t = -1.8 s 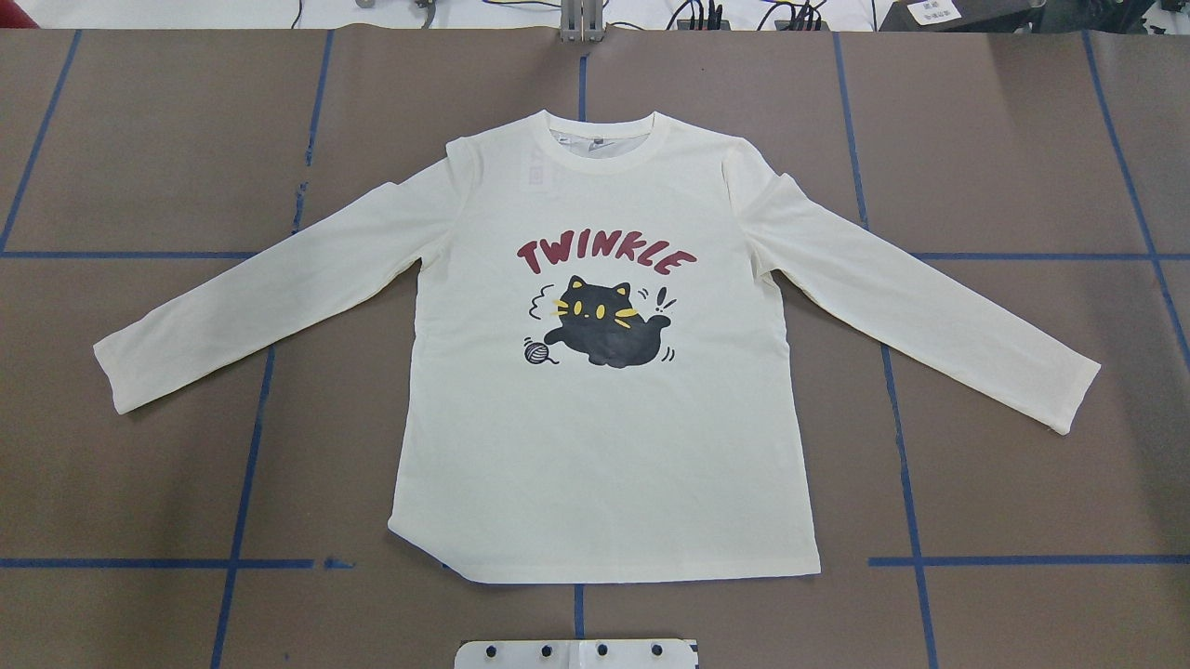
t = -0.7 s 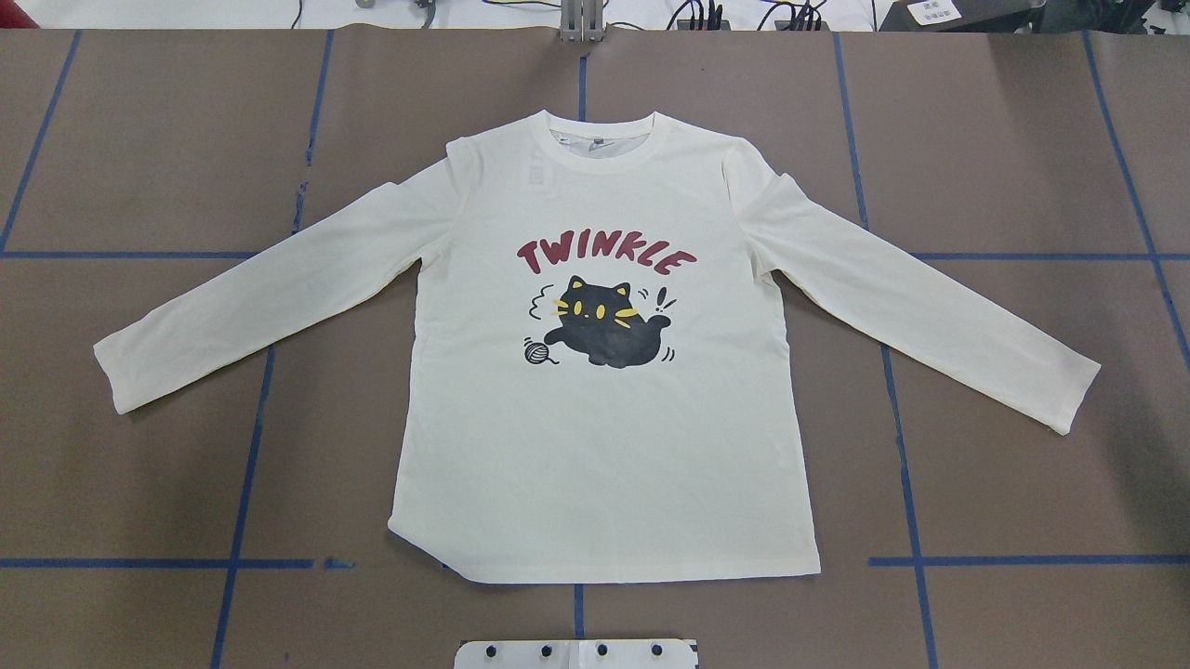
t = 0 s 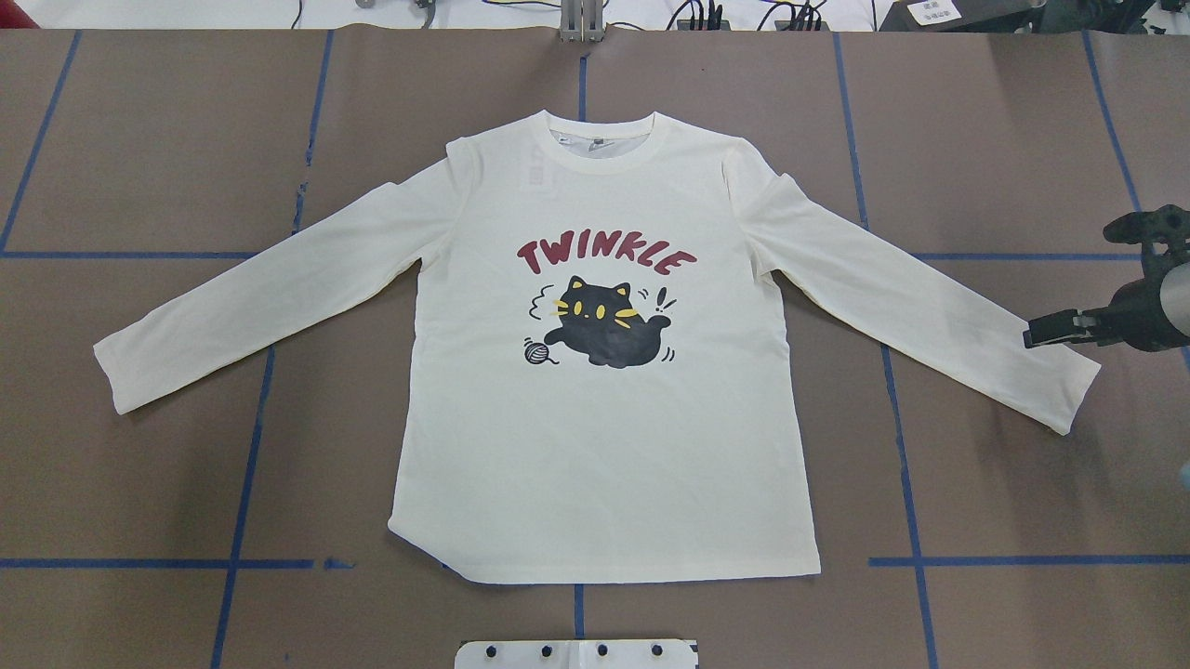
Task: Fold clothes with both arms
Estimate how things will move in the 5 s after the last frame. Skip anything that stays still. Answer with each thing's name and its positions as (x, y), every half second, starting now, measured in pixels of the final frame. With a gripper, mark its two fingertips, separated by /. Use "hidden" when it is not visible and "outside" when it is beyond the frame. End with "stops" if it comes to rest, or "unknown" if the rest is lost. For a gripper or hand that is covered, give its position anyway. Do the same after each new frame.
white long-sleeve cat shirt: (597, 346) (597, 346) (597, 346) (597, 346) (597, 346) (597, 348) (597, 349) (589, 348) (579, 345) (566, 344) (560, 348)
robot's right gripper: (1029, 341)/(1096, 339) (1038, 369)/(1105, 368) (1046, 379)/(1114, 380) (1044, 385)/(1110, 387) (1045, 390)/(1108, 392) (1054, 394)/(1088, 395) (1059, 395)/(1064, 395) (1008, 358)/(1011, 358) (855, 245)/(858, 245) (692, 109)/(695, 110) (515, 77)/(518, 78)

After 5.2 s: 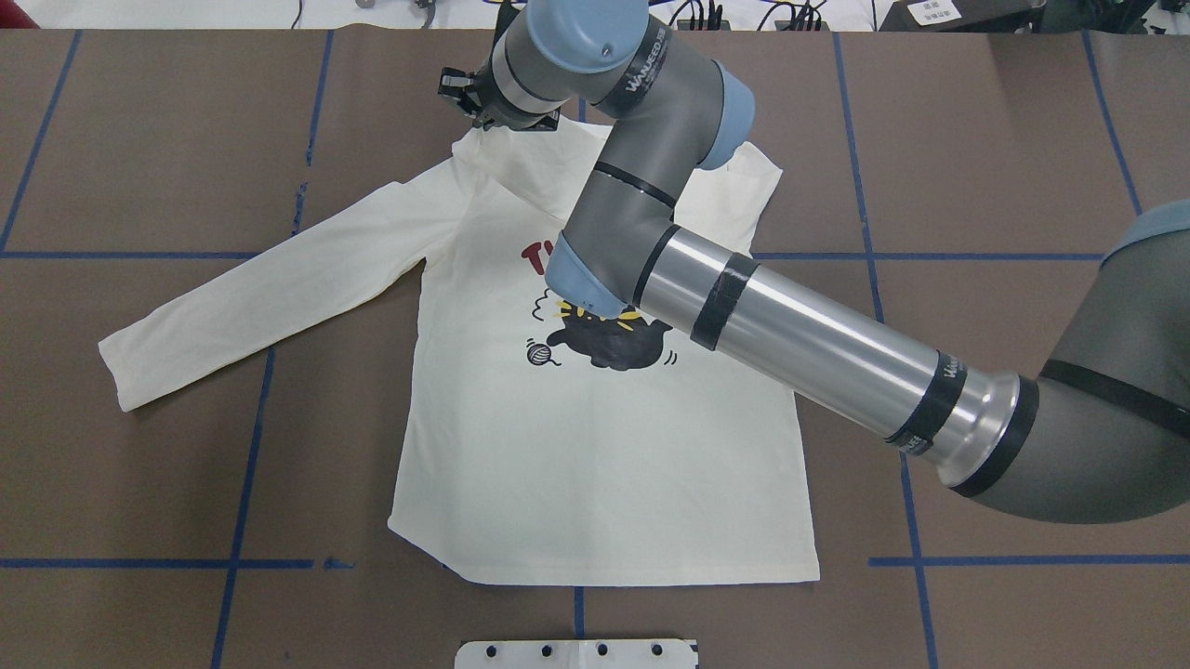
robot's left gripper: outside outside outside outside outside/(23, 245) (47, 352)/(119, 331) (58, 370)/(130, 350) (75, 367)/(146, 347) stops
robot's right gripper: (480, 123)/(483, 124) (467, 148)/(473, 150) (393, 113)/(449, 129) (424, 130)/(496, 152) (543, 125)/(619, 140) (776, 145)/(856, 143) (895, 175)/(974, 166) stops

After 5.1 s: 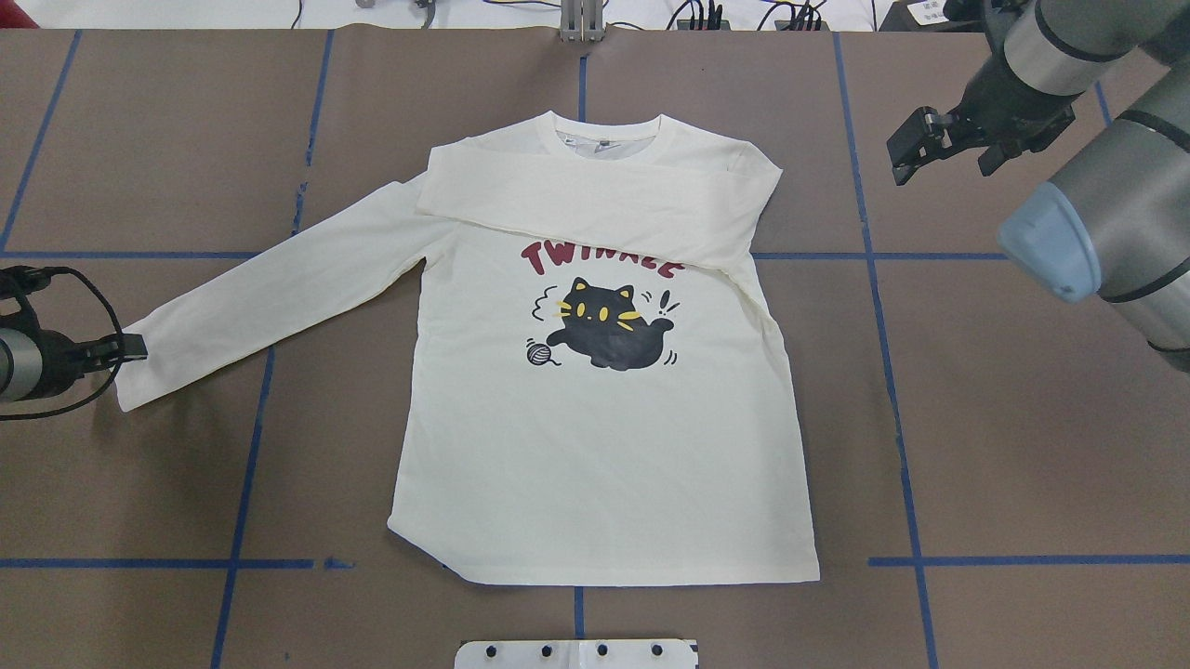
robot's left gripper: (79, 369)/(139, 352) (83, 371)/(142, 355) (98, 369)/(137, 358) (117, 363)/(124, 361) (116, 363)/(126, 360) (85, 372)/(144, 353) (82, 379)/(147, 359) (96, 377)/(144, 362) (114, 371)/(135, 365) (138, 359)/(141, 359) (196, 327)/(199, 326)
robot's right gripper: (899, 179)/(978, 170) (899, 179)/(978, 170) (897, 180)/(976, 171) (898, 180)/(977, 172) (898, 181)/(977, 172) (899, 181)/(978, 172) (899, 181)/(978, 172) (898, 181)/(976, 172) (899, 182)/(977, 173) (902, 184)/(980, 175) (931, 209)/(1010, 200)

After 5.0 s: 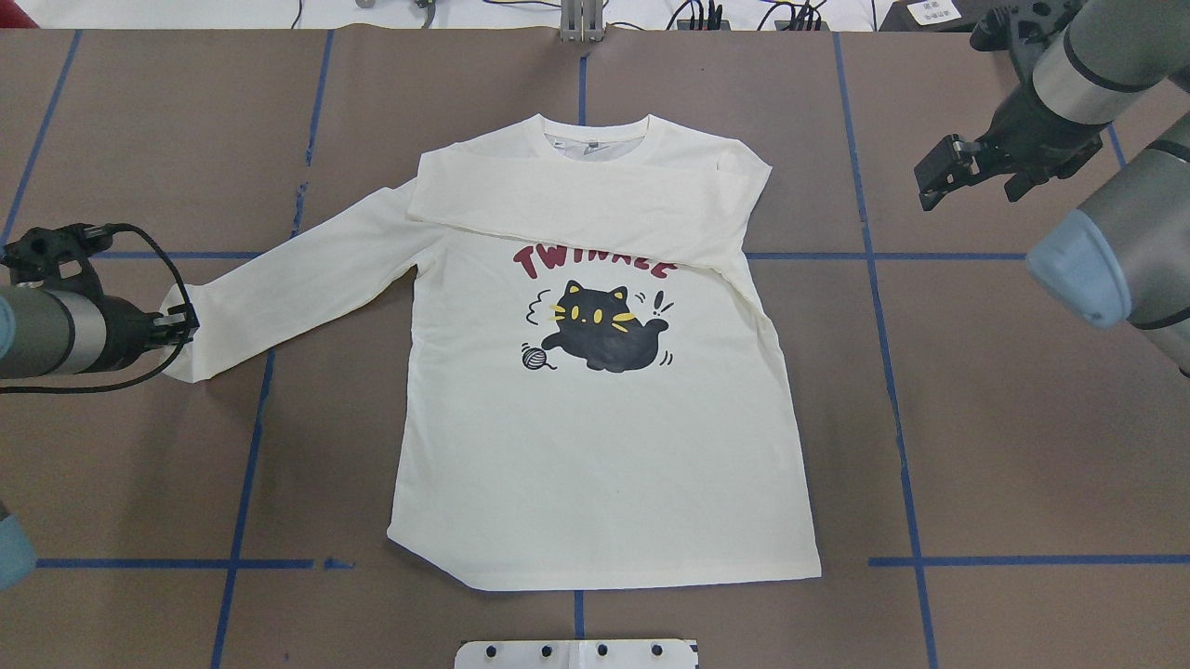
white long-sleeve cat shirt: (565, 355) (582, 355) (590, 356) stops
robot's left gripper: (187, 332)/(190, 331) (338, 253)/(341, 252) (500, 152)/(503, 151) (652, 128)/(654, 126) (707, 179)/(710, 176) (748, 238)/(794, 204) (684, 258)/(750, 225) (512, 309)/(583, 297) (365, 358)/(441, 354) (345, 369)/(422, 365) (350, 370)/(426, 367)
robot's right gripper: (927, 205)/(1005, 196) (991, 247)/(1069, 239) (1030, 271)/(1108, 264) (1033, 272)/(1111, 266) (1029, 269)/(1107, 263) (1025, 266)/(1102, 261) (1000, 264)/(1078, 262) (896, 331)/(972, 339) (780, 492)/(855, 503) (763, 547)/(836, 558) (767, 549)/(839, 560)

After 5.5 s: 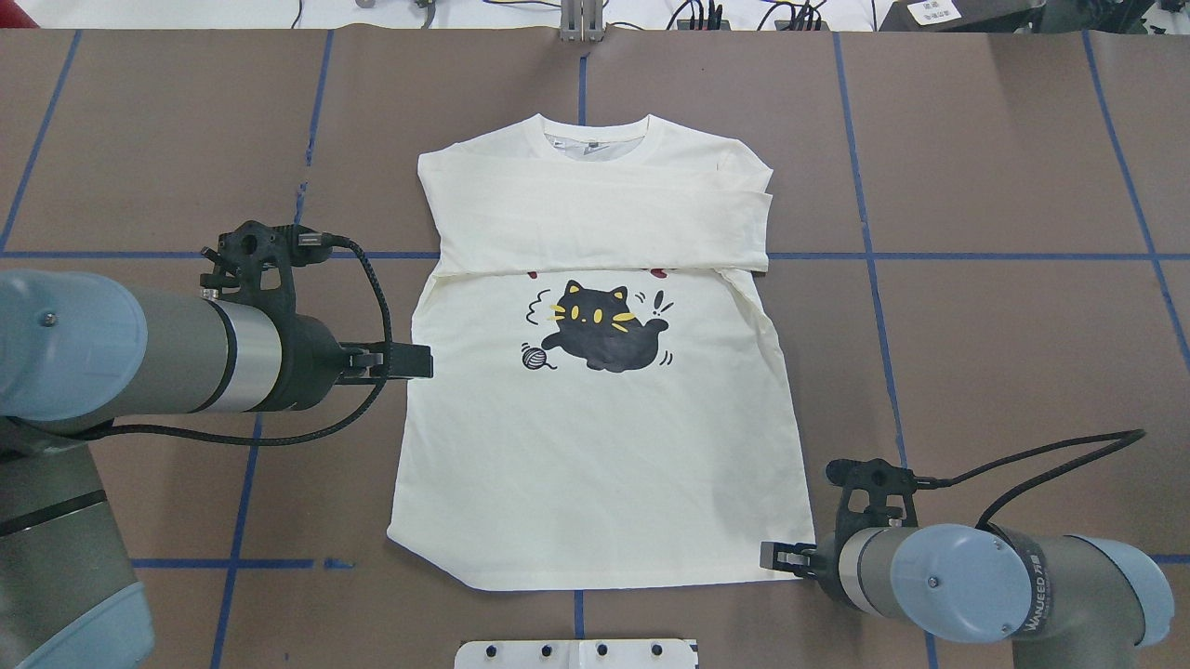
robot's left gripper: (351, 370)/(428, 366) (351, 368)/(428, 365) (350, 368)/(427, 365) (348, 372)/(425, 368) (368, 476)/(443, 460) (367, 551)/(437, 531) (362, 546)/(428, 526) (378, 536)/(440, 516) (385, 532)/(438, 515) (383, 535)/(432, 519) (394, 536)/(421, 527)
robot's right gripper: (774, 555)/(839, 565) (790, 564)/(818, 568) (797, 569)/(806, 570) (792, 561)/(794, 562) (790, 538)/(792, 539) (789, 525)/(791, 525) (789, 520)/(792, 521) (790, 518)/(793, 519) stops

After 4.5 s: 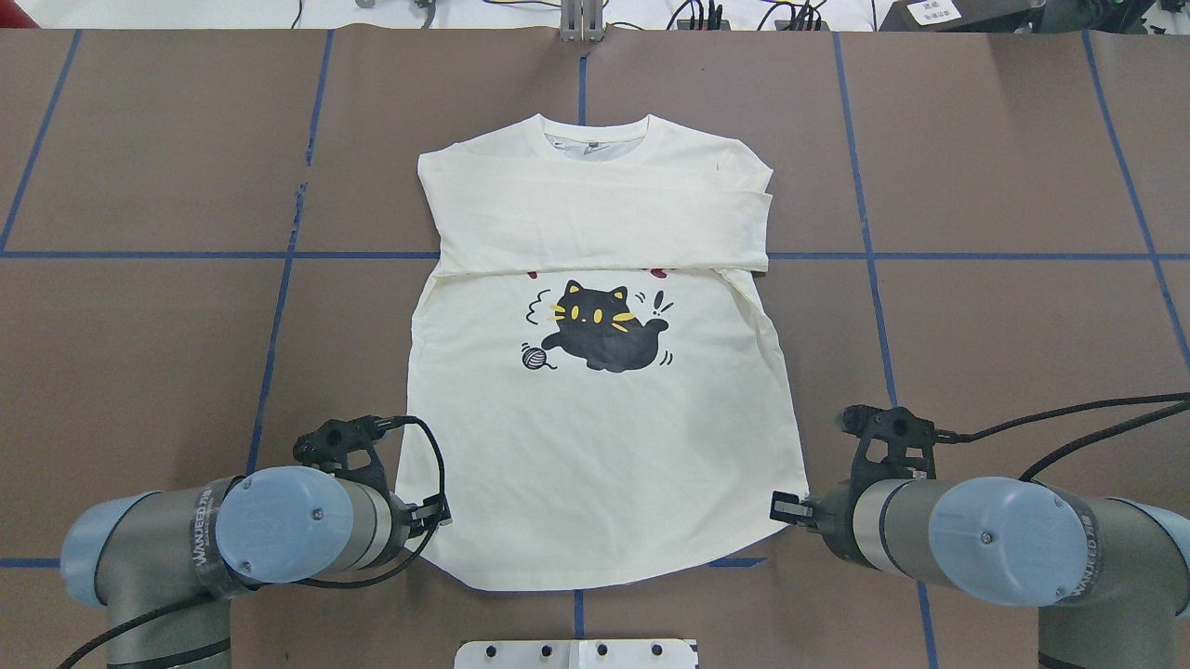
white long-sleeve cat shirt: (597, 359) (597, 359) (596, 359) (593, 367) (593, 403) (584, 427) (573, 373) (576, 317) (576, 301) (575, 289) (576, 288)
robot's left gripper: (383, 536)/(431, 520) (395, 535)/(420, 527) (410, 531)/(411, 530) (392, 536)/(394, 535) (394, 582)/(396, 582) (373, 606)/(375, 606) (359, 494)/(361, 494) (358, 342)/(360, 341) (363, 261)/(364, 261) (360, 238)/(362, 237) (379, 226)/(381, 226)
robot's right gripper: (791, 512)/(794, 513) (792, 510)/(794, 510) (793, 510)/(796, 510) (798, 514)/(800, 514) (834, 567)/(837, 568) (828, 582)/(831, 582) (777, 419)/(779, 420) (774, 266)/(777, 267) (766, 203)/(768, 204) (774, 189)/(776, 190) (756, 185)/(758, 186)

